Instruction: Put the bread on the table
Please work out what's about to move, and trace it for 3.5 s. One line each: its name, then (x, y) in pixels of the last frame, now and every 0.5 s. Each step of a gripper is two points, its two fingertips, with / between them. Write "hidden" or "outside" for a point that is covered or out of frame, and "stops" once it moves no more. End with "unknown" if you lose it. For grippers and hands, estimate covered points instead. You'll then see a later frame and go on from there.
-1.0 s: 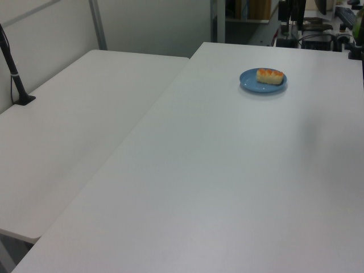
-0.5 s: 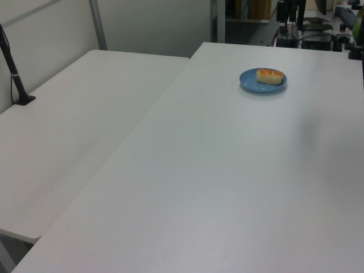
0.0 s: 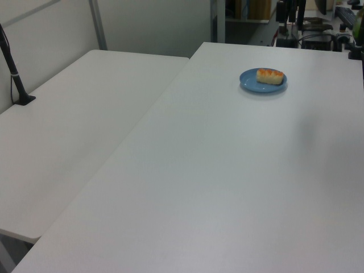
toasted bread loaf: (270, 77) (270, 77) (270, 77) (270, 77) (264, 72) (242, 84) (225, 132) (221, 154)
gripper: (291, 23)/(282, 33) (285, 36)/(273, 46) (283, 54)/(272, 64) (276, 70)/(266, 81) (266, 73)/(262, 77) (242, 88)/(239, 91) (226, 137)/(223, 143) (224, 155)/(219, 167)

